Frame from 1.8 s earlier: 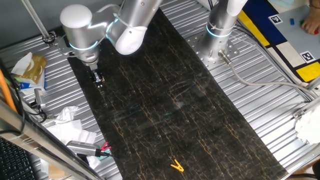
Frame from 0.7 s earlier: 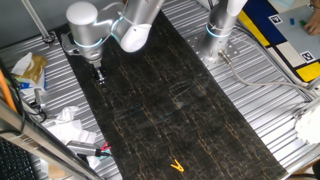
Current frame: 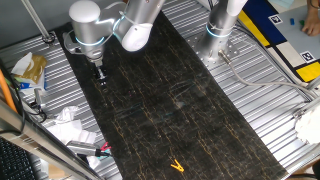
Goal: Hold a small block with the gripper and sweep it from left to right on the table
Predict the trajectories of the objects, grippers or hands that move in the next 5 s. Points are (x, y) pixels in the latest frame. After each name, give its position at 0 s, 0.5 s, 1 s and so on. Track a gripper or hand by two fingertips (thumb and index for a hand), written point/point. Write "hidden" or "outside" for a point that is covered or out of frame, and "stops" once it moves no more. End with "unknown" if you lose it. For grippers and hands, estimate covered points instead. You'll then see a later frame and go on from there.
blue block: (292, 21) (292, 21) (292, 21) (292, 21) (292, 21) (292, 21) (292, 21) (292, 21) (292, 21) (293, 22) (302, 19)
green block: (302, 22) (302, 22) (302, 22) (303, 23) (305, 24) (308, 26) stops
hand on the left: (306, 30)/(302, 30) (306, 30)/(302, 30) (305, 23)/(300, 25) (304, 19)/(299, 21) (307, 21)/(302, 23) (309, 22)/(304, 24) (310, 23)/(305, 25) (310, 24)/(305, 25) (310, 24)/(306, 26) (306, 23)/(302, 25) (302, 17)/(299, 19)

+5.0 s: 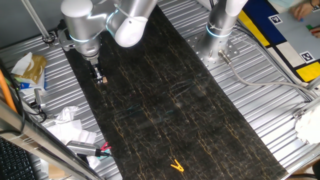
blue block: (302, 19) (311, 23) (311, 24) (312, 24) (313, 25) (314, 26) (314, 26) (309, 24) (305, 22) (301, 21) (301, 21)
hand on the left: (302, 17)/(299, 19) (311, 21)/(308, 22) (312, 21)/(309, 23) (313, 20)/(310, 22) (314, 20)/(310, 22) (315, 21)/(311, 24) (315, 21)/(311, 24) (311, 20)/(308, 22) (308, 19)/(304, 20) (304, 18)/(300, 19) (305, 16)/(302, 19)

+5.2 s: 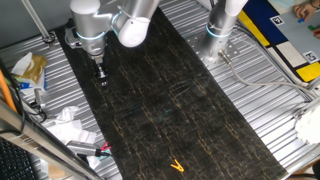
green block: (311, 28) (311, 28) (314, 23) (315, 20) (314, 20) (313, 19) (314, 28) stops
hand on the right: (317, 29)/(313, 31) (317, 29)/(313, 31) (318, 25)/(316, 27) (319, 23)/(317, 25) (319, 22)/(316, 24) (319, 20)/(315, 21) outside outside outside outside outside

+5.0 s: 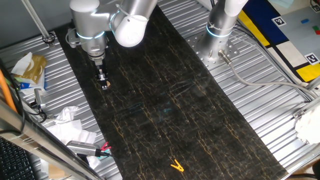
gripper: (104, 88)/(103, 83) (105, 89)/(104, 83) (105, 91)/(104, 85) (106, 92)/(105, 86) (107, 94)/(106, 88) (108, 95)/(107, 89) (106, 90)/(105, 84) (107, 85)/(106, 82) (108, 86)/(107, 81) (108, 89)/(107, 83) (109, 91)/(108, 85)

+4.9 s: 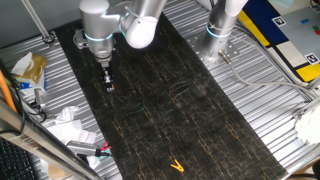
small wooden block: (111, 87) (112, 89) (113, 90) (114, 92) (115, 95) (116, 97) stops
hand on the left: outside outside (306, 10)/(301, 14) (307, 11)/(301, 14) (307, 11)/(302, 14) (307, 11)/(302, 15) outside (310, 15)/(306, 19) stops
gripper: (109, 90)/(108, 84) (110, 93)/(109, 87) (110, 95)/(110, 89) (111, 97)/(110, 91) (111, 101)/(110, 95) (113, 106)/(112, 100) (114, 109)/(113, 102) (113, 109)/(112, 102) (113, 105)/(111, 98) (112, 101)/(110, 94) (112, 102)/(110, 95)

